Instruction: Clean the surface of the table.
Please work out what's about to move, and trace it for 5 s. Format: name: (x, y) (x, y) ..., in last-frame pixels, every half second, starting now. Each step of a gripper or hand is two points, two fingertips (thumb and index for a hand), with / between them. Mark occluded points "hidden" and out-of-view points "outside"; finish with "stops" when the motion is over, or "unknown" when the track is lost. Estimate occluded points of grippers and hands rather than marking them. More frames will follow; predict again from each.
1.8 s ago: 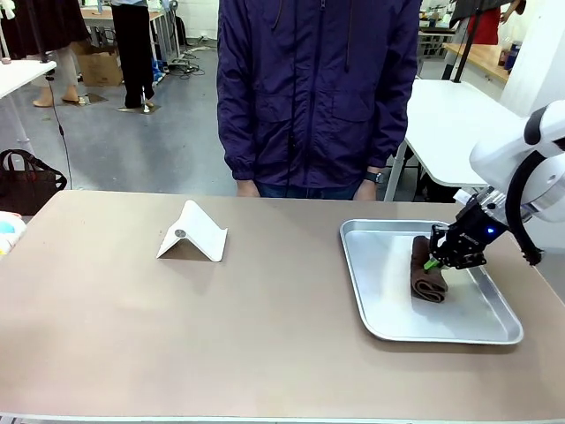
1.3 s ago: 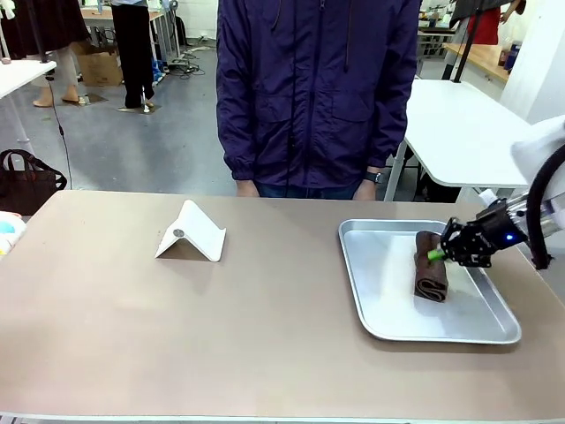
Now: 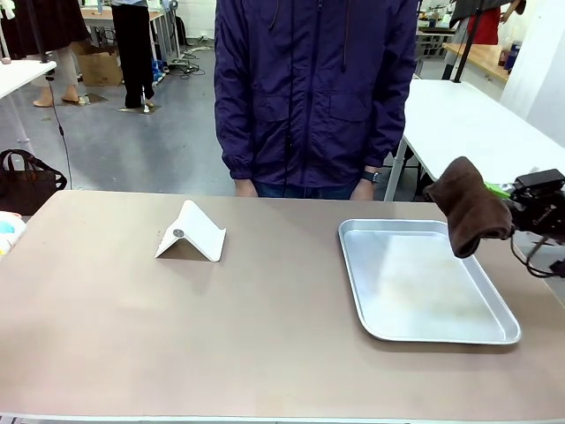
brown towel: (469, 207) (484, 222) (500, 237) (500, 237) (500, 237) (500, 237) (471, 233) (394, 205) (337, 220) (287, 247) (288, 248)
pink lint roller with black handle: (5, 232) (5, 232) (5, 232) (5, 232) (5, 232) (5, 232) (7, 213) (71, 179) (127, 188) (177, 208) (177, 208)
hand on the left: (258, 204)/(251, 216) (257, 204)/(250, 216) (257, 204)/(250, 216) (257, 203)/(250, 215) (257, 202)/(250, 215) (256, 202)/(249, 214) (257, 200)/(250, 212) (263, 199)/(255, 211) (269, 198)/(261, 210) (275, 197)/(267, 209) (259, 198)/(252, 210)
hand on the right: (350, 206)/(356, 218) (349, 206)/(355, 218) (348, 206)/(354, 218) (347, 205)/(353, 217) (346, 204)/(352, 216) (344, 203)/(350, 216) (343, 203)/(350, 216) (351, 200)/(357, 213) (361, 199)/(368, 211) (372, 198)/(378, 210) (356, 199)/(362, 211)
robot's left gripper: outside outside outside outside outside outside outside outside (111, 163)/(108, 173) (142, 181)/(138, 190) (143, 182)/(138, 191)
robot's right gripper: (479, 194)/(483, 188) (509, 223)/(513, 218) (509, 226)/(513, 220) (509, 226)/(513, 220) (509, 226)/(513, 220) (509, 226)/(513, 220) (490, 225)/(494, 219) (402, 193)/(403, 188) (322, 205)/(321, 200) (288, 236)/(287, 232) (289, 237)/(287, 232)

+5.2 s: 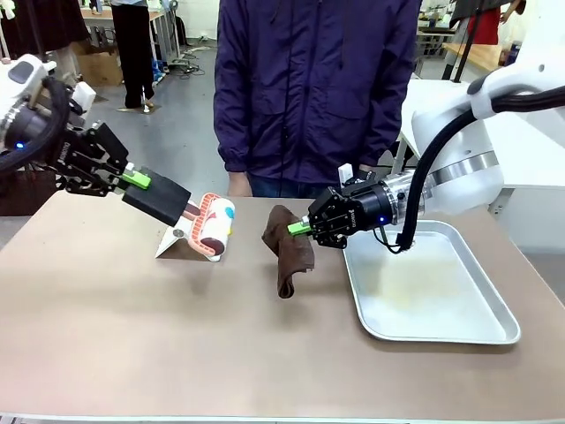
brown towel: (289, 249) (295, 251) (295, 253) (294, 255) (294, 256) (294, 256) (294, 258) (297, 263) (300, 269) (310, 272) (319, 277)
pink lint roller with black handle: (182, 211) (198, 214) (200, 213) (203, 213) (202, 216) (199, 218) stops
robot's left gripper: (147, 186)/(142, 194) (176, 190)/(170, 197) (189, 185)/(182, 191) (188, 187)/(181, 192) (187, 191)/(179, 195) (184, 195)/(176, 199) (183, 196)/(175, 200) (190, 190)/(161, 205) (189, 186)/(157, 203) (172, 173)/(139, 191) (140, 154)/(106, 177)
robot's right gripper: (290, 237)/(289, 232) (296, 242)/(294, 238) (294, 245)/(292, 241) (294, 244)/(292, 239) (295, 244)/(293, 240) (294, 244)/(292, 240) (294, 245)/(292, 241) (296, 251)/(290, 237) (310, 262)/(294, 234) (325, 262)/(303, 233) (338, 247)/(319, 215)

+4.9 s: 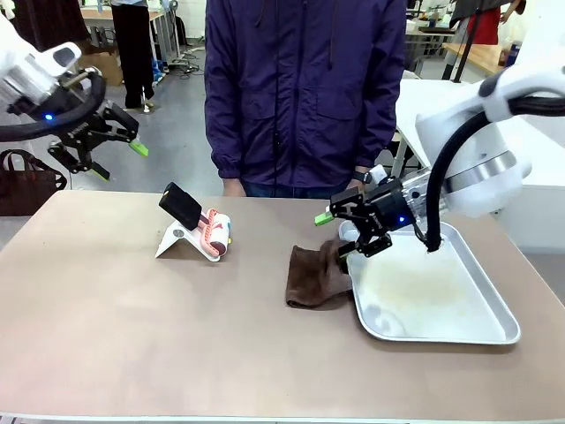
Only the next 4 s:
robot's left gripper: (146, 157)/(111, 179) (134, 158)/(103, 182) (101, 162)/(82, 196) (16, 168)/(25, 214) (17, 187)/(27, 227) (11, 187)/(23, 228) stops
robot's right gripper: (337, 253)/(316, 222) (337, 237)/(326, 202) (352, 235)/(359, 197) (408, 238)/(420, 201) (447, 233)/(458, 194) stops

